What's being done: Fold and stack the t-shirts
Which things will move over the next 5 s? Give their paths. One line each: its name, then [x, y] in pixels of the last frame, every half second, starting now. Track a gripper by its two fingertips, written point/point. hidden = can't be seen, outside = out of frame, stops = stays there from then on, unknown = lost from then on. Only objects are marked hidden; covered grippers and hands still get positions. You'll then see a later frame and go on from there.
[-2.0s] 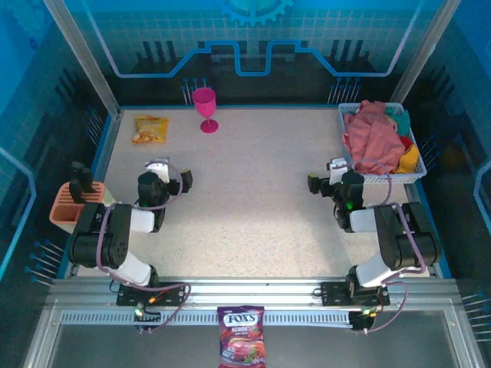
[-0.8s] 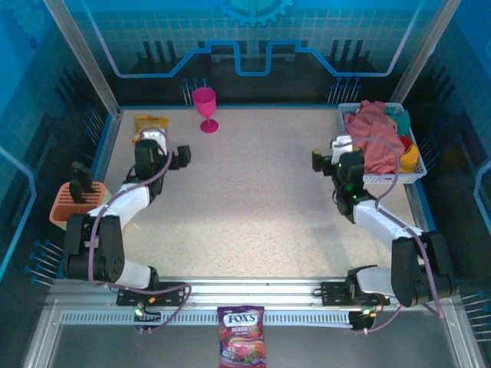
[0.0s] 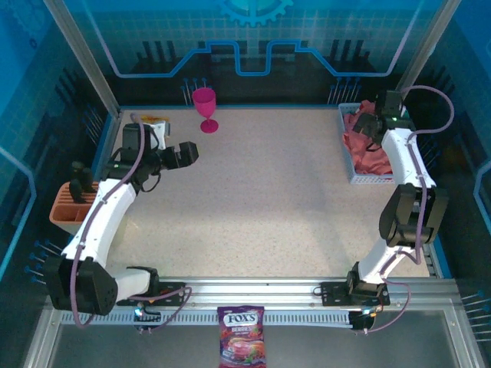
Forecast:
coral pink t-shirt: [373, 140] [373, 140] [368, 127] [301, 128] [250, 166] [262, 188] [262, 188] [262, 188] [256, 186] stops
robot's left gripper: [170, 155]/[195, 151] [171, 155]/[195, 151] [173, 157]/[196, 151] [173, 158]/[196, 151] [168, 162]/[192, 155] [191, 189]/[212, 182] [239, 181]/[257, 177] [230, 179]/[249, 175] [255, 179]/[274, 182] [264, 181]/[282, 187] [291, 168]/[308, 176]
robot's right gripper: [363, 128]/[389, 141] [371, 144]/[380, 149] [366, 113]/[367, 113] [288, 100]/[289, 100] [293, 131]/[295, 132] [303, 172]/[326, 180] [322, 189]/[343, 199] [334, 205]/[336, 206] [317, 151]/[317, 152] [311, 154]/[312, 154] [303, 136]/[303, 137]

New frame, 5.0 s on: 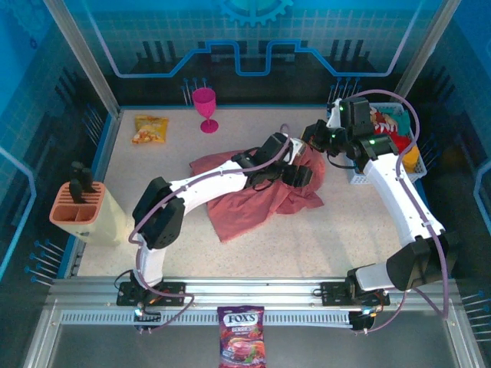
coral pink t-shirt: [258, 185] [258, 185] [258, 183] [247, 170] [247, 171] [246, 170] [265, 150] [272, 149] [279, 134] [261, 144] [243, 189]
robot's left gripper: [291, 168]/[308, 175] [285, 165]/[287, 166] [271, 151]/[272, 151] [244, 101]/[244, 101] [240, 105]/[240, 105] [230, 105]/[230, 105] [224, 95]/[224, 95] [220, 91]/[221, 91] [256, 56]/[256, 56] [228, 79]/[241, 76] [179, 137]/[197, 129]
robot's right gripper: [303, 136]/[303, 137] [301, 137]/[302, 137] [299, 128]/[310, 136] [289, 175]/[311, 182] [290, 193]/[315, 197] [312, 190]/[312, 190] [339, 128]/[340, 128] [347, 159]/[347, 159] [347, 122]/[348, 122] [227, 205]/[228, 205] [236, 186]/[261, 180]

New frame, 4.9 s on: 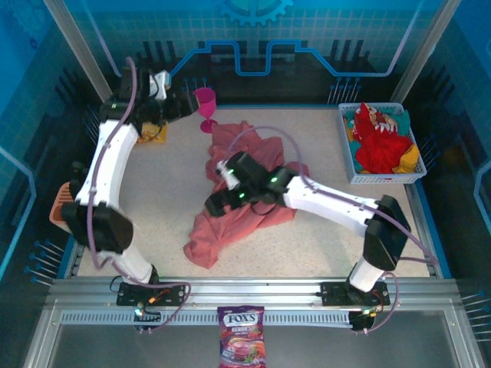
coral pink t-shirt: [243, 189] [243, 189] [243, 189] [256, 173] [252, 168] [238, 171] [241, 173] [243, 174] [246, 176] [249, 175] [252, 174]
robot's left gripper: [178, 114]/[197, 106] [189, 217]/[208, 209] [189, 247]/[205, 240] [194, 191]/[194, 191] [177, 165]/[178, 165] [173, 171]/[173, 170] [174, 177]/[174, 177] [171, 176]/[171, 176] [172, 186]/[183, 172] [190, 214]/[201, 205] [226, 184]/[227, 184]
robot's right gripper: [212, 207]/[235, 195] [294, 182]/[314, 187] [301, 183]/[305, 185] [318, 176]/[319, 176] [319, 139]/[333, 142] [304, 173]/[319, 180] [295, 170]/[303, 175] [303, 168]/[303, 168] [337, 169]/[337, 169] [342, 174]/[342, 174] [340, 173]/[341, 173]

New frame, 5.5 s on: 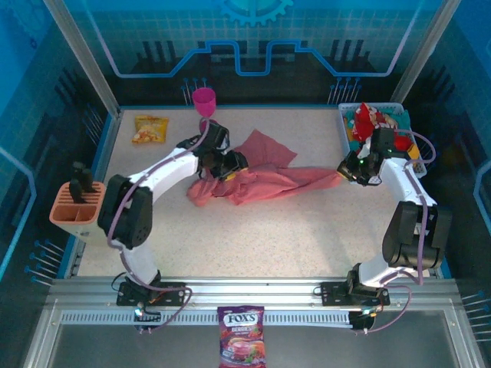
coral pink t-shirt: [255, 173] [255, 174] [255, 174] [255, 174] [255, 174] [255, 173] [241, 157] [257, 153] [244, 173] [246, 182] [246, 197]
robot's left gripper: [235, 175]/[245, 168] [221, 171]/[231, 168] [227, 184]/[237, 183] [222, 180]/[233, 179] [225, 187]/[232, 186] [225, 176]/[226, 176] [170, 120]/[170, 120] [138, 85]/[138, 85] [157, 83]/[157, 83] [174, 138]/[175, 138] [178, 188]/[178, 188]
robot's right gripper: [338, 171]/[339, 172] [337, 171]/[337, 172] [334, 175]/[334, 175] [334, 175]/[334, 175] [334, 174]/[335, 175] [337, 170]/[338, 170] [355, 143]/[356, 143] [395, 99]/[396, 100] [366, 112]/[366, 113] [343, 151]/[343, 151] [321, 192]/[322, 192]

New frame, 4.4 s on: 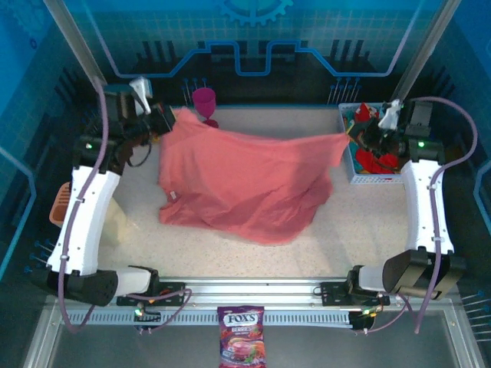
coral pink t-shirt: [246, 179] [246, 194] [245, 203] [245, 203] [245, 203] [245, 203] [246, 203] [246, 203] [246, 202] [246, 202] [247, 196]
robot's left gripper: [171, 114]/[171, 114] [177, 185]/[178, 185] [180, 185]/[180, 185] [180, 185]/[180, 184] [180, 187]/[181, 187] [180, 187]/[181, 187] [181, 195]/[181, 195] [179, 218]/[191, 210] [173, 192]/[182, 188] [180, 189]/[186, 187] [185, 195]/[189, 194]
robot's right gripper: [348, 132]/[348, 133] [324, 191]/[324, 191] [314, 182]/[324, 190] [318, 185]/[329, 189] [317, 191]/[325, 194] [316, 197]/[324, 199] [320, 198]/[320, 198] [326, 202]/[327, 202] [329, 201]/[329, 201] stops

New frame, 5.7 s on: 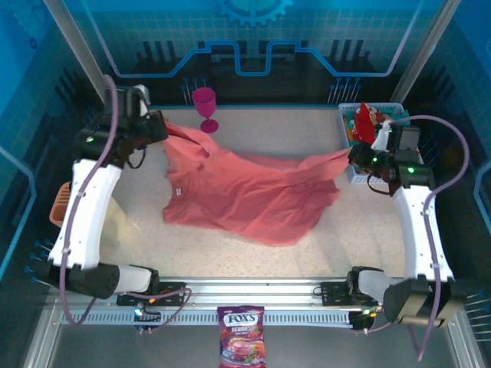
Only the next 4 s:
coral pink t-shirt: [249, 188] [248, 178] [259, 149] [245, 92] [250, 127] [257, 167] [257, 181] [255, 190] [254, 192]
pink plastic goblet: [206, 108] [206, 108] hidden [200, 102] [197, 103] stops
robot's left gripper: [159, 126]/[159, 126] [116, 99]/[117, 99] [166, 51]/[166, 51] outside [159, 116]/[159, 116] [170, 186]/[170, 186] [166, 222]/[166, 222] [153, 242]/[166, 230] [193, 210]/[203, 202]
robot's right gripper: [351, 153]/[352, 153] [377, 121]/[378, 121] [346, 69]/[347, 69] [378, 19]/[379, 19] [348, 137]/[348, 137] [342, 199]/[342, 199] [345, 221]/[346, 222] [340, 216]/[362, 232] [300, 206]/[321, 214]

